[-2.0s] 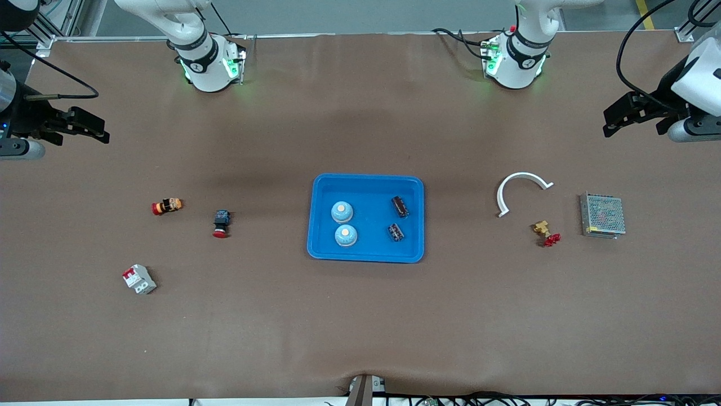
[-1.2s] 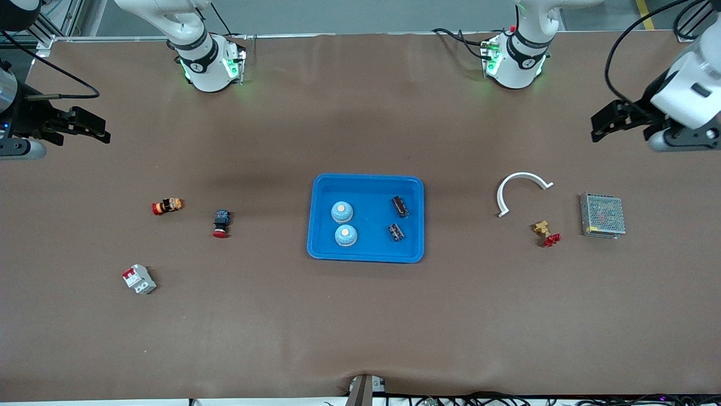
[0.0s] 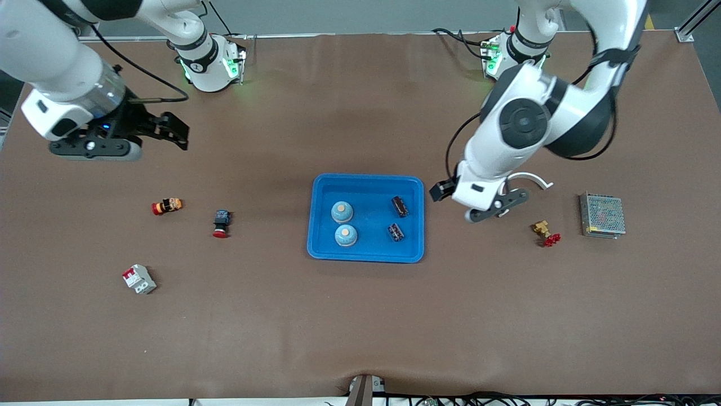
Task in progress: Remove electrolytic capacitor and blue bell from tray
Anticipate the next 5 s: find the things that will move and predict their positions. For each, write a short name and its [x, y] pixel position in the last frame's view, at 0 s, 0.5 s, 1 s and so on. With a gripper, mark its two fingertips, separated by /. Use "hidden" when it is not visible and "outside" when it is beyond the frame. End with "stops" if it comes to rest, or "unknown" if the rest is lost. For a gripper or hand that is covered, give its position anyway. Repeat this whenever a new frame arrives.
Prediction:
dark brown cylindrical capacitor: [400, 206] [400, 206] hidden hidden hidden hidden hidden hidden hidden [526, 204] [525, 202]
robot's left gripper: [440, 196]/[472, 182] [407, 207]/[430, 192] [394, 212]/[413, 199] [395, 212]/[412, 202] [394, 209]/[407, 201] [398, 212]/[406, 207] [445, 220]/[454, 215] [508, 223]/[519, 218] [539, 213]/[549, 208] [529, 201]/[539, 197] [524, 202]/[533, 198]
robot's right gripper: [143, 146]/[185, 146] [192, 157]/[232, 159] [209, 168]/[247, 170] [229, 174]/[266, 177] [260, 182]/[295, 185] [292, 183]/[325, 187] [318, 189]/[348, 192] [323, 197]/[353, 199] [325, 205]/[354, 207] [327, 210]/[356, 211] [328, 211]/[356, 212]

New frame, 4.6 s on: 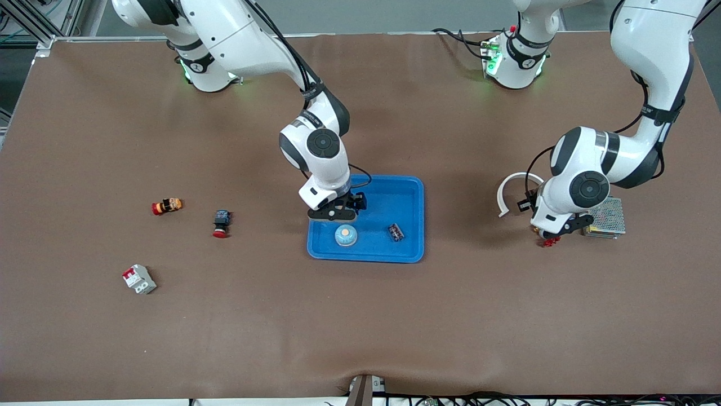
light blue bell: [341, 211] [341, 211] [341, 211] [341, 211] [341, 211] [336, 214] [304, 223] [253, 236] [210, 246] [184, 252] [173, 262]
robot's left gripper: [528, 201]/[538, 197] [523, 202]/[532, 198] [517, 203]/[533, 197] [530, 220]/[559, 207] [502, 230]/[531, 215] [449, 235]/[477, 219] [410, 231]/[435, 213] [388, 231]/[408, 217] [387, 232]/[400, 223] [387, 235]/[396, 229] [411, 239]/[421, 233]
robot's right gripper: [327, 211]/[356, 212] [328, 211]/[356, 211] [329, 209]/[357, 210] [332, 211]/[353, 211] [333, 212]/[353, 213] [328, 212]/[349, 213] [297, 219]/[320, 218] [241, 232]/[265, 227] [195, 247]/[218, 238] [171, 253]/[193, 242] [160, 268]/[180, 254]

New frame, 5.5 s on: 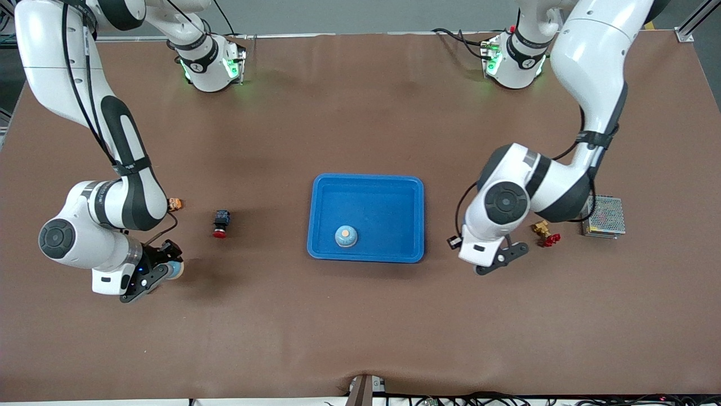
black capacitor with grey stripe: [457, 242] [482, 242] [506, 242] [522, 241] stops
robot's left gripper: [463, 240]/[474, 235] [514, 243]/[524, 238] [520, 239]/[530, 233] [518, 238]/[527, 232] [515, 238]/[525, 232] [509, 244]/[533, 231] [516, 251]/[543, 236] [525, 253]/[556, 237] [543, 247]/[579, 236] [565, 234]/[605, 222] [583, 202]/[627, 192]
robot's right gripper: [160, 274]/[179, 260] [164, 278]/[183, 264] [170, 280]/[187, 265] [171, 280]/[188, 265] [173, 280]/[189, 265] [169, 283]/[192, 262] [168, 285]/[192, 264] [164, 283]/[192, 265] [183, 275]/[216, 264] [231, 256]/[264, 255] [272, 239]/[305, 243]

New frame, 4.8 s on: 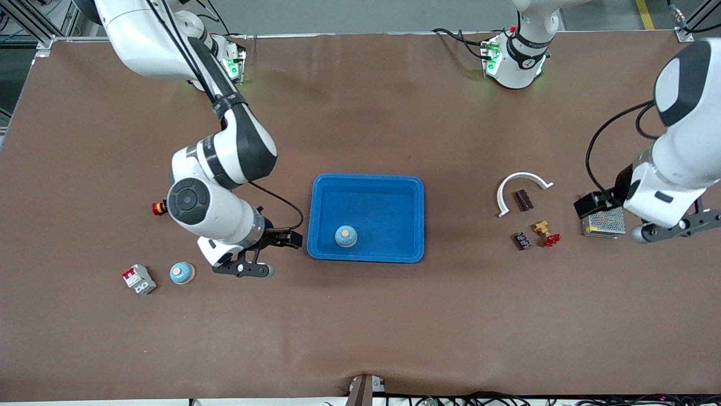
robot's left gripper: [580, 214]/[622, 204] [587, 183]/[633, 174] [603, 155]/[654, 151] [609, 139]/[658, 135] stops
robot's right gripper: [263, 243]/[296, 245] [296, 233]/[328, 238] [319, 230]/[351, 236] [326, 230]/[357, 235] [330, 232]/[360, 237] [330, 232]/[359, 237] [329, 234]/[358, 239] stops

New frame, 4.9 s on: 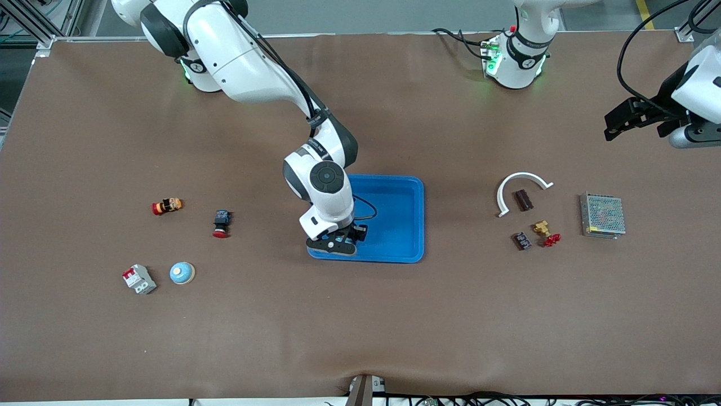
light blue bell: [346, 237] [300, 251] [253, 266] [222, 276] [208, 282] [206, 285] stops
robot's right gripper: [335, 238]/[354, 241] [305, 246]/[327, 246] [245, 268]/[267, 262] [208, 281]/[229, 271] [196, 290]/[216, 278] [197, 296]/[215, 282] [198, 296]/[214, 281] [197, 298]/[213, 282] [198, 299]/[213, 283] stops

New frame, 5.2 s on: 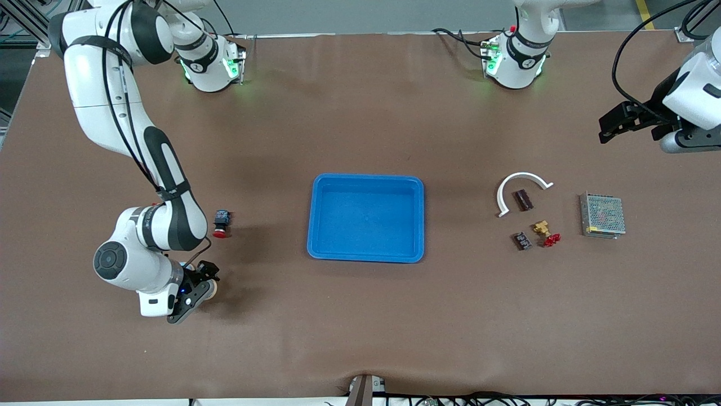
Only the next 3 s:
robot's right gripper: [193, 303]/[216, 279] [188, 292]/[213, 270] [159, 260]/[191, 243] [124, 211]/[163, 202] [69, 166]/[110, 164] [64, 161]/[105, 161] [56, 159]/[99, 159]

